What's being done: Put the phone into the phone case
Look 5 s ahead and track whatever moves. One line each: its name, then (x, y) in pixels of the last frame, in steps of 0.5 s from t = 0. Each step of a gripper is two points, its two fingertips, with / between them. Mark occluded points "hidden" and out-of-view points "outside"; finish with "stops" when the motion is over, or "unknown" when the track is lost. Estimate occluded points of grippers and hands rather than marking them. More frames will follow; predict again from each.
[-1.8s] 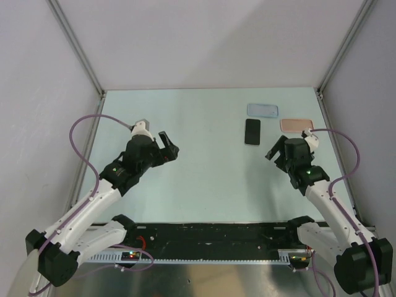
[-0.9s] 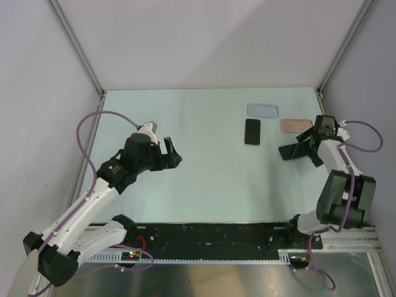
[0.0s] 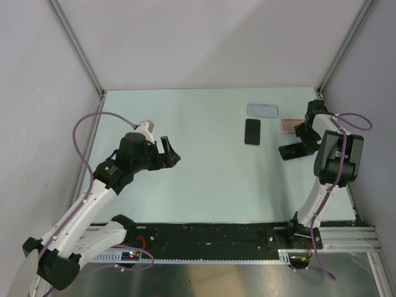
black phone: (295, 151) (295, 151) (295, 151) (295, 150) (284, 156) (266, 165) (243, 172) (233, 174) stops
robot's left gripper: (160, 160)/(179, 157) (159, 160)/(179, 157) (159, 159)/(178, 157) (159, 160)/(178, 156) (159, 160)/(178, 156) (162, 166)/(181, 160) (168, 169)/(186, 161) (178, 173)/(195, 165) (182, 168)/(198, 160) stops
robot's right gripper: (299, 137)/(308, 153) (300, 137)/(309, 153) (298, 141)/(306, 157) (297, 142)/(305, 157) (291, 144)/(299, 155) (261, 159)/(274, 168) (231, 168)/(246, 172) (223, 168)/(240, 168) (249, 131)/(265, 138) (290, 126)/(296, 135) (296, 129)/(299, 138)

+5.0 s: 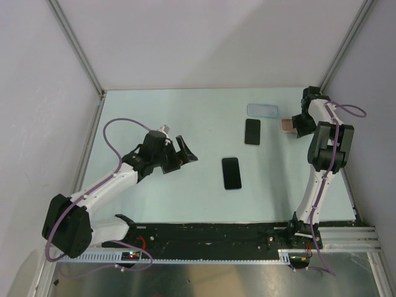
pink phone case: (298, 126) (298, 126) (267, 131) (217, 140) (195, 161) (197, 165) stops
robot's left gripper: (180, 166)/(196, 158) (178, 166)/(193, 157) (176, 166)/(191, 157) (159, 165)/(173, 154) (154, 170)/(168, 158) (154, 172)/(168, 160) (155, 173)/(169, 161) (157, 175)/(172, 163) (160, 171)/(176, 160) (176, 160)/(191, 155) (182, 162)/(190, 160)
robot's right gripper: (296, 129)/(299, 138) (298, 130)/(300, 136) (297, 134)/(297, 134) (226, 132)/(226, 132) (204, 159)/(204, 159) (211, 163)/(231, 160) (221, 171)/(242, 169) (222, 173)/(242, 171) (224, 175)/(240, 174) (224, 175)/(239, 174) (222, 177)/(237, 176)

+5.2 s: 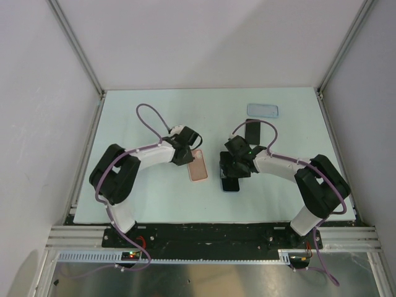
black phone: (230, 176) (224, 175) (215, 173) (202, 173) (198, 175) stops
pink phone case: (197, 165) (195, 173) (196, 178) stops
robot's left gripper: (185, 162)/(188, 161) (185, 171)/(185, 171) (184, 175)/(189, 172) (165, 168)/(171, 163) (164, 169)/(170, 165) (165, 170)/(170, 166) (165, 170)/(171, 166) (171, 175)/(176, 172) (188, 185)/(190, 184) (190, 190)/(192, 189) (193, 190)/(195, 190)
robot's right gripper: (222, 177)/(237, 176) (218, 176)/(233, 176) (208, 173)/(222, 170) (194, 176)/(209, 171) (191, 178)/(205, 171) (190, 178)/(205, 172) (188, 180)/(204, 173) (190, 176)/(207, 170) (203, 176)/(218, 174) (201, 178)/(213, 176) (201, 179)/(212, 178)

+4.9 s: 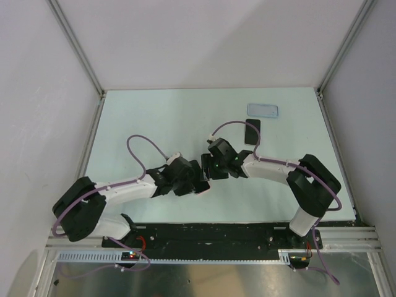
robot's left gripper: (193, 190)/(195, 190) (194, 191)/(194, 191) (194, 192)/(194, 192) (192, 191)/(195, 190) (177, 151)/(179, 149) (183, 154)/(185, 154) (183, 163)/(184, 163) (178, 177)/(179, 177) (163, 171)/(168, 168) (154, 168)/(158, 164) (155, 168)/(159, 165)
robot's right gripper: (201, 179)/(212, 178) (204, 182)/(213, 181) (206, 182)/(216, 181) (209, 178)/(220, 177) (215, 191)/(224, 190) (209, 194)/(214, 194) (209, 187)/(214, 188) (216, 182)/(221, 182) (191, 176)/(198, 172) (179, 180)/(185, 175) (182, 182)/(186, 179)

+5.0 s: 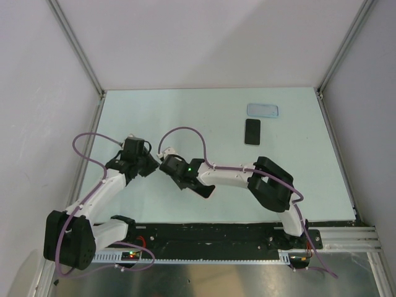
robot's left gripper: (155, 168)/(159, 165) (155, 170)/(159, 167) (163, 175)/(168, 172) (177, 175)/(181, 173) (178, 176)/(182, 175) (178, 177)/(182, 176) (181, 177)/(183, 176) (179, 174)/(182, 173) (178, 168)/(183, 168) (182, 175)/(186, 175) (184, 173)/(187, 174)
robot's right gripper: (183, 182)/(186, 179) (184, 182)/(186, 181) (186, 182)/(187, 182) (192, 181)/(193, 180) (200, 186)/(205, 184) (203, 192)/(204, 191) (203, 193)/(204, 192) (208, 191)/(209, 190) (217, 185)/(221, 184) (215, 192)/(220, 191) (213, 190)/(217, 190)

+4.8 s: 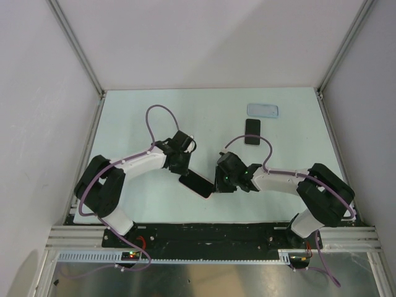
pink phone case: (197, 184) (196, 183) (196, 183) (196, 183) (196, 183) (201, 186) stops
robot's left gripper: (183, 174)/(187, 175) (184, 173)/(187, 173) (181, 173)/(188, 173) (174, 175)/(184, 175) (179, 178)/(188, 178) (184, 185)/(194, 185) (183, 187)/(190, 187) (184, 188)/(187, 187) (187, 186)/(187, 186) (188, 183)/(188, 183) (190, 181)/(190, 181)
robot's right gripper: (213, 190)/(218, 190) (213, 188)/(216, 189) (213, 182)/(216, 182) (208, 169)/(212, 169) (214, 174)/(226, 176) (214, 184)/(226, 186) (215, 184)/(226, 185) (215, 185)/(225, 186) stops

